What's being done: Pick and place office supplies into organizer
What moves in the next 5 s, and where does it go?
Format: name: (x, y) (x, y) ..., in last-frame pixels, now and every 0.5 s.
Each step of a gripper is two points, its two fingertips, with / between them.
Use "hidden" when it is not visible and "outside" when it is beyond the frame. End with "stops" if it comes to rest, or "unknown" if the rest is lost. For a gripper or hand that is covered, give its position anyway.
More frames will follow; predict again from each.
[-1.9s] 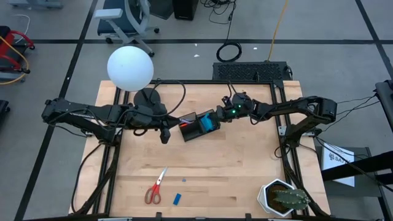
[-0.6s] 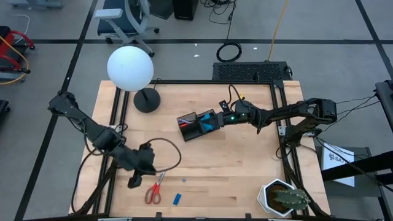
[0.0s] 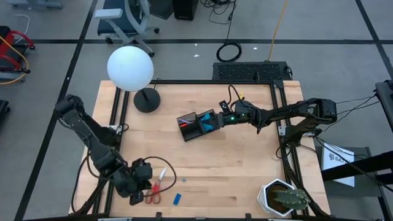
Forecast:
red-handled scissors: (155, 189) (155, 189) (155, 189) (156, 189) (157, 189) (158, 190) (161, 192) (161, 192) (164, 188) (166, 181) (168, 160)
robot's left gripper: (151, 187)/(151, 188) (147, 194)/(147, 196) (147, 192)/(148, 196) (148, 188)/(151, 194) (146, 196)/(148, 201) (141, 190)/(145, 193) (145, 190)/(149, 193) (147, 191)/(147, 191) (151, 190)/(151, 190) (154, 184)/(154, 184) (157, 167)/(157, 167)
robot's right gripper: (202, 121)/(203, 121) (202, 122)/(203, 122) (202, 123)/(204, 123) (202, 124)/(204, 123) (203, 126)/(204, 125) (203, 126)/(204, 125) (203, 126)/(204, 125) (203, 126)/(204, 125) (203, 122)/(203, 121) (202, 118)/(199, 116) (195, 121)/(193, 114)

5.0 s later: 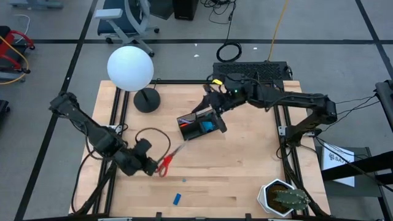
red-handled scissors: (168, 160) (176, 139) (180, 131) (183, 130) (185, 132) (185, 137) (185, 137) (183, 122) (180, 102) (181, 97) (182, 95)
robot's left gripper: (157, 167)/(157, 167) (168, 149)/(168, 149) (173, 140)/(173, 140) (176, 140)/(176, 140) (178, 142)/(178, 142) (179, 142)/(179, 142) (177, 142)/(179, 142) (162, 123)/(165, 124) (156, 110)/(159, 111) stops
robot's right gripper: (195, 121)/(193, 114) (201, 113)/(200, 106) (200, 124)/(197, 119) (190, 134)/(187, 130) (186, 137)/(183, 133) (185, 135)/(183, 134) (186, 135)/(185, 134) (186, 121)/(186, 120) (178, 95)/(179, 93) (189, 91)/(189, 90) (180, 92)/(180, 92)

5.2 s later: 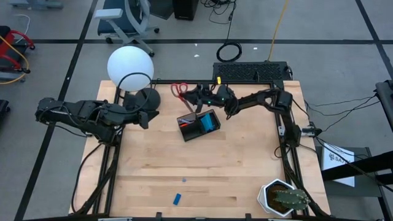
red-handled scissors: (182, 96) (180, 105) (179, 113) (179, 116) (180, 116) (180, 115) (181, 115) (181, 115) (181, 116) (180, 118) (184, 120)
robot's left gripper: (156, 110)/(159, 112) (156, 110)/(159, 112) (160, 113)/(163, 115) (159, 113)/(162, 114) (172, 116)/(174, 118) (171, 116)/(173, 118) (169, 112)/(172, 114) (173, 111)/(176, 113) (178, 113)/(179, 114) (177, 116)/(177, 116) (182, 118)/(182, 118)
robot's right gripper: (180, 93)/(181, 93) (180, 102)/(179, 101) (177, 112)/(177, 112) (178, 117)/(178, 116) (178, 116)/(178, 115) (179, 115)/(179, 115) (179, 115)/(179, 115) (179, 116)/(179, 116) (180, 114)/(178, 114) (184, 100)/(182, 99) (190, 87)/(188, 85)

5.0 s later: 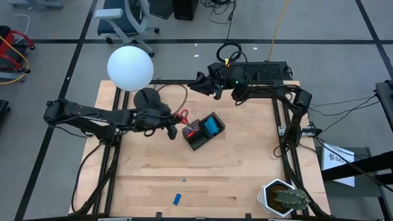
red-handled scissors: (184, 120) (193, 128) (191, 131) stops
robot's left gripper: (182, 118)/(182, 118) (192, 127)/(192, 128) (191, 130)/(193, 136) (180, 125)/(183, 133) (170, 144)/(170, 152) (168, 145)/(169, 152) (171, 167)/(169, 176) (177, 155)/(171, 164) (174, 158)/(169, 167) (172, 156)/(175, 164) (174, 163)/(181, 166)
robot's right gripper: (190, 87)/(188, 85) (191, 93)/(188, 91) (190, 96)/(187, 94) (191, 95)/(188, 93) (193, 102)/(190, 99) (196, 118)/(193, 114) (194, 101)/(192, 99) (199, 79)/(197, 77) stops

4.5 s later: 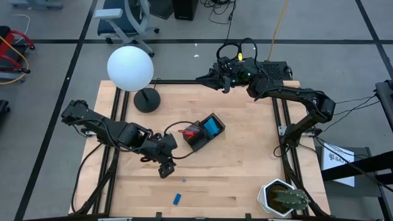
robot's left gripper: (172, 156)/(175, 164) (174, 163)/(181, 166) (179, 174)/(187, 176) (175, 180)/(184, 181) (182, 180)/(191, 179) (178, 180)/(186, 179) (180, 181)/(188, 180) (180, 184)/(189, 183) (181, 180)/(189, 179) stops

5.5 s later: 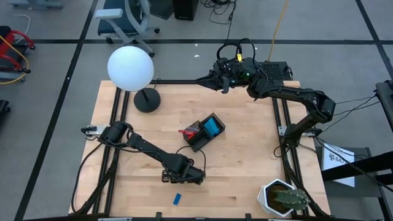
robot's left gripper: (180, 182)/(187, 182) (184, 182)/(185, 182) (185, 181)/(187, 181) (191, 175)/(193, 176) (197, 167)/(199, 167) (201, 149)/(202, 149) (199, 138)/(201, 139) (196, 139)/(198, 140) stops

